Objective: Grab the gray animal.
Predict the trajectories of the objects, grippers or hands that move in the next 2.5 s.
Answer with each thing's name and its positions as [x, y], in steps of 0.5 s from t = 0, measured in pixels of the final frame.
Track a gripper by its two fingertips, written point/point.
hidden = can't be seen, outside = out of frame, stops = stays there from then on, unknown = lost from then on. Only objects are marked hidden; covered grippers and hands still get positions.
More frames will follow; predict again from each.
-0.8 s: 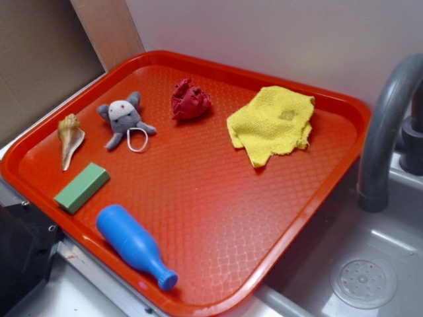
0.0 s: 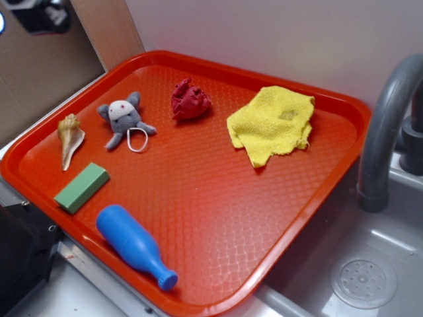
gray plush animal: [125, 120] [125, 120] [125, 120] [129, 119] [101, 96] [98, 33]
robot's right gripper: [6, 26]/[55, 26] [52, 59]/[107, 52] [78, 87]/[126, 82] [127, 118]/[167, 111] [118, 102]/[149, 102] [125, 26]/[149, 36]

